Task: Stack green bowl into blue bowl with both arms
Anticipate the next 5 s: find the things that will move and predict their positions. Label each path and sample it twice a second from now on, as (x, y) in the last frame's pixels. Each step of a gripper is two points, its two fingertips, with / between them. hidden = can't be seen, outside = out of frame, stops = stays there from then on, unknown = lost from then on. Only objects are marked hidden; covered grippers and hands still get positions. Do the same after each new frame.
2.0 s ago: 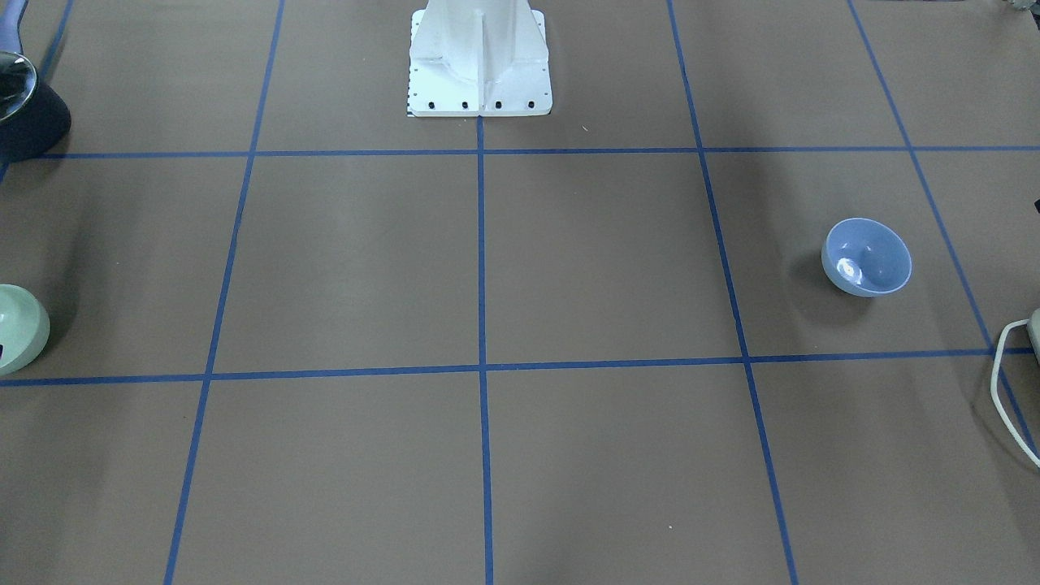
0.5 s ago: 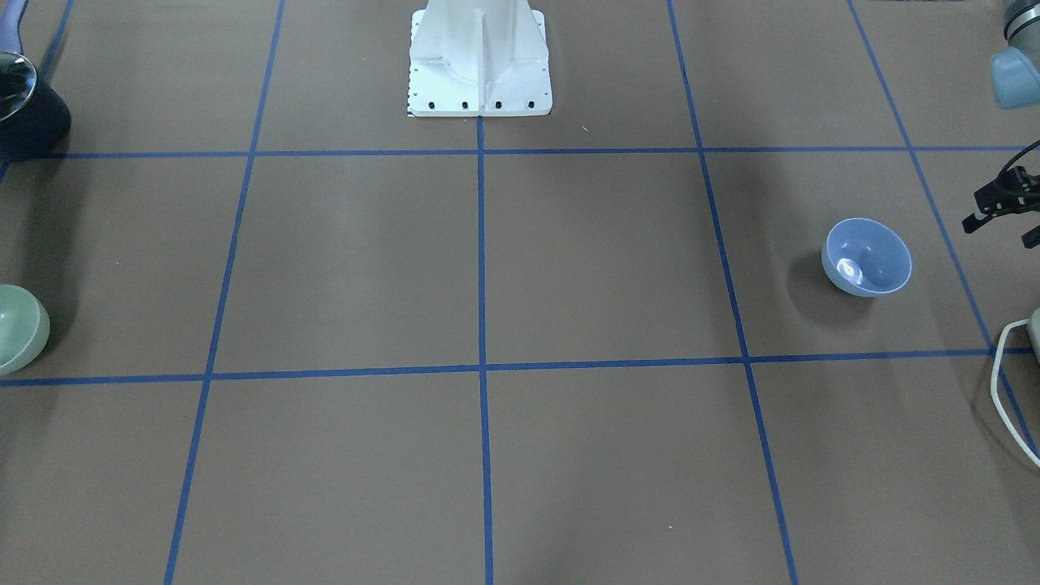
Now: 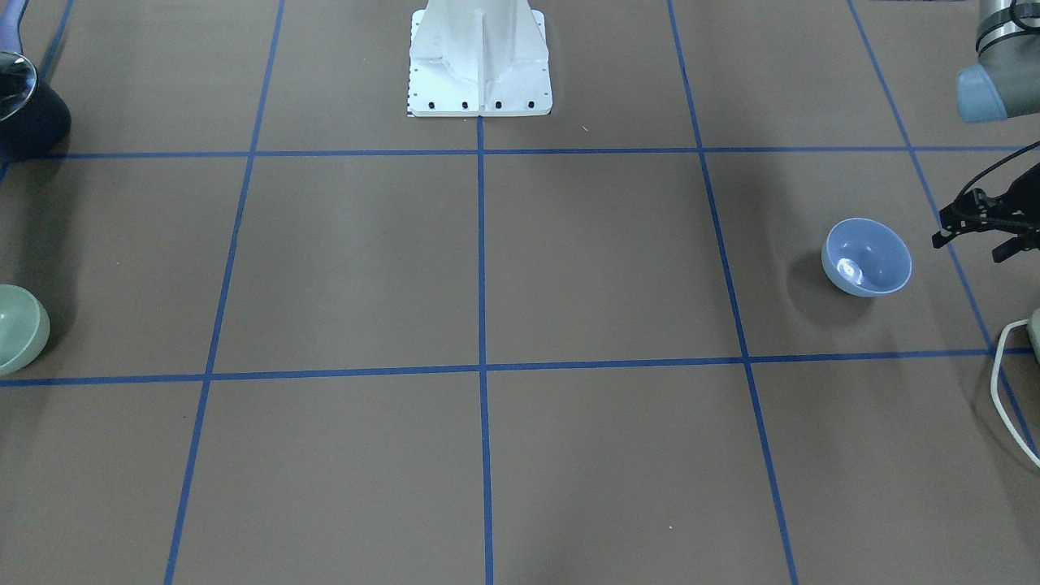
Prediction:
blue bowl: (866, 258) (866, 258) (866, 258) (866, 258) (866, 258) (866, 258) (866, 258) (865, 259) (861, 262) (857, 264) (812, 267)
green bowl: (2, 330) (2, 330) (2, 330) (2, 330) (2, 330) (2, 330) (3, 330) (4, 330) (10, 331) (16, 333) (40, 348)
robot's left gripper: (991, 260)/(935, 246) (965, 288)/(913, 274) (950, 290)/(900, 276) (942, 287)/(892, 273) (934, 286)/(885, 272) (927, 286)/(885, 274) (914, 286)/(889, 278) (908, 285)/(891, 280) (901, 283)/(897, 282) (893, 278)/(890, 277) (867, 280)/(865, 279)

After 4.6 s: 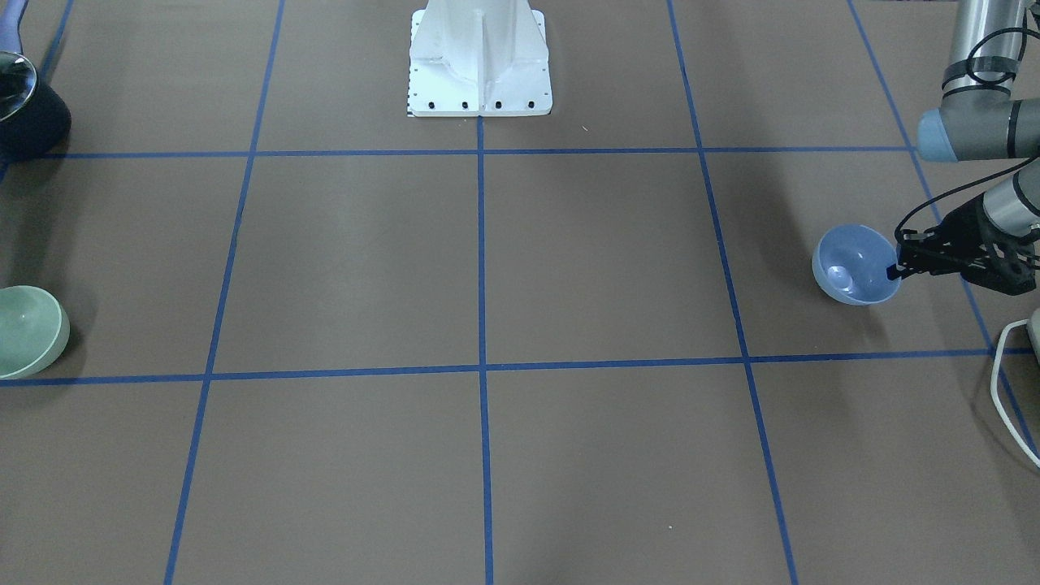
blue bowl: (856, 265) (796, 267) (676, 259) (581, 253) (535, 254) (489, 255) (479, 253) stops
green bowl: (18, 333) (48, 353) (108, 363) (167, 359) (212, 349) (257, 340) (265, 338) (265, 338) (267, 337) (273, 336) (311, 319)
robot's left gripper: (887, 276)/(885, 276) (850, 281)/(848, 281) (717, 275)/(715, 274) (589, 260)/(587, 260) (536, 255)/(534, 254) (525, 268)/(522, 267) (520, 265)/(518, 264) (518, 264)/(516, 263) (517, 263)/(514, 262) (528, 266)/(497, 253) (600, 271)/(547, 249)
robot's right gripper: outside outside (61, 376)/(58, 377) (130, 372)/(127, 373) (185, 369)/(183, 370) (216, 355)/(214, 356) (221, 352)/(218, 353) (220, 353)/(217, 354) (219, 352)/(217, 353) (220, 352)/(218, 353) (281, 331)/(279, 332)

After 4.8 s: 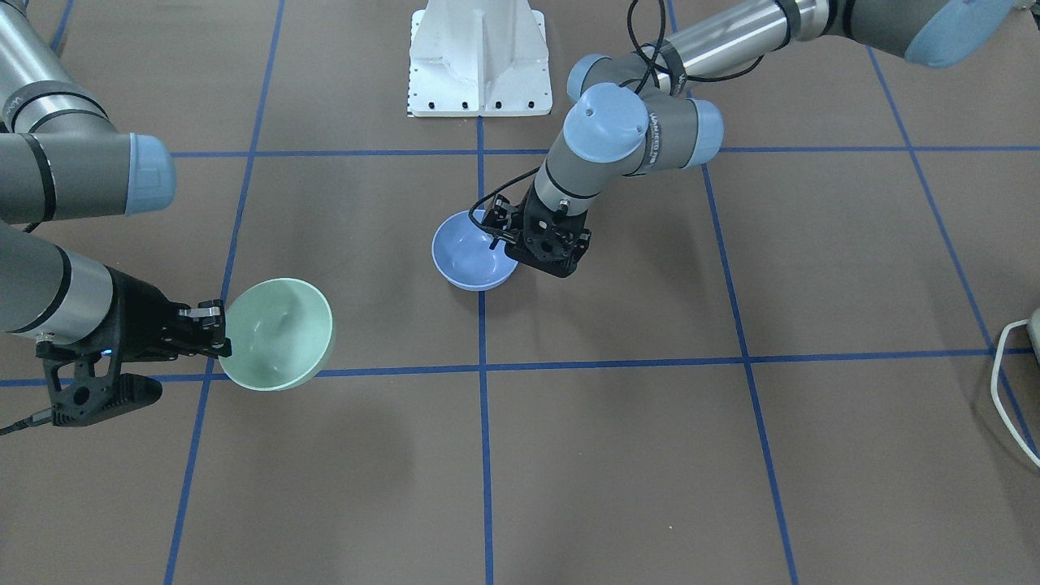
green bowl: (276, 335) (353, 299) (430, 263) (485, 238) (482, 241) (479, 243) stops
robot's left gripper: (551, 264)/(502, 244) (685, 291)/(631, 268) (882, 305)/(822, 280) (961, 301)/(898, 278) (967, 302)/(904, 281) (968, 304)/(905, 283) (969, 305)/(906, 285) (968, 305)/(906, 285) (968, 306)/(905, 285) (968, 305)/(906, 285) (981, 306)/(918, 287)
robot's right gripper: (237, 348)/(234, 349) (346, 298)/(344, 299) (437, 250)/(434, 251) (439, 252)/(436, 253) (436, 254)/(433, 255) (441, 250)/(438, 251) (441, 250)/(439, 250) (437, 254)/(434, 254) (440, 247)/(427, 251) (459, 231)/(407, 246) (404, 262)/(344, 274)

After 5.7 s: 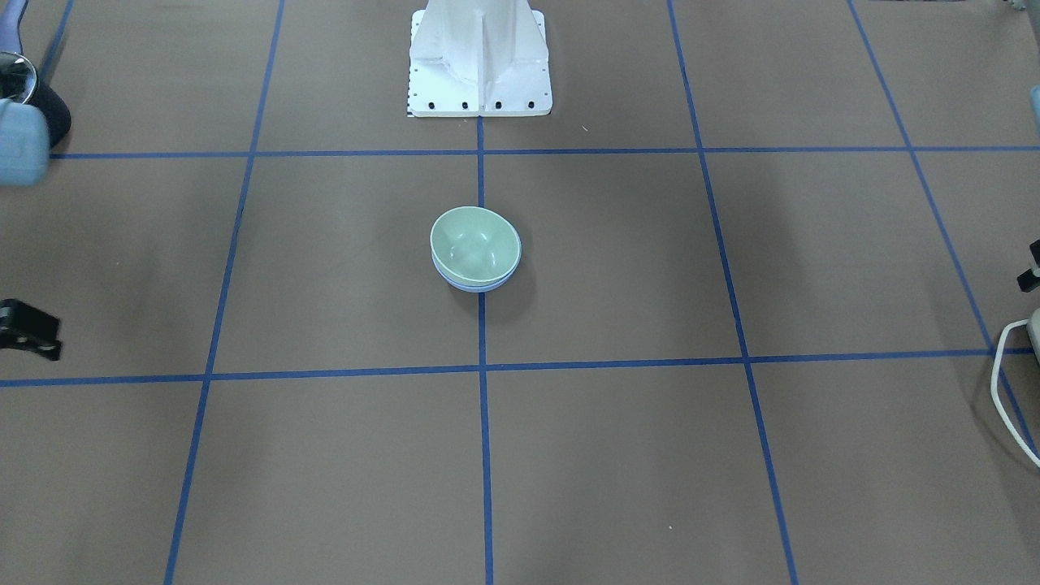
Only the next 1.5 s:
robot's left gripper: outside/(1033, 285) outside outside outside
robot's right gripper: (27, 359)/outside outside outside outside

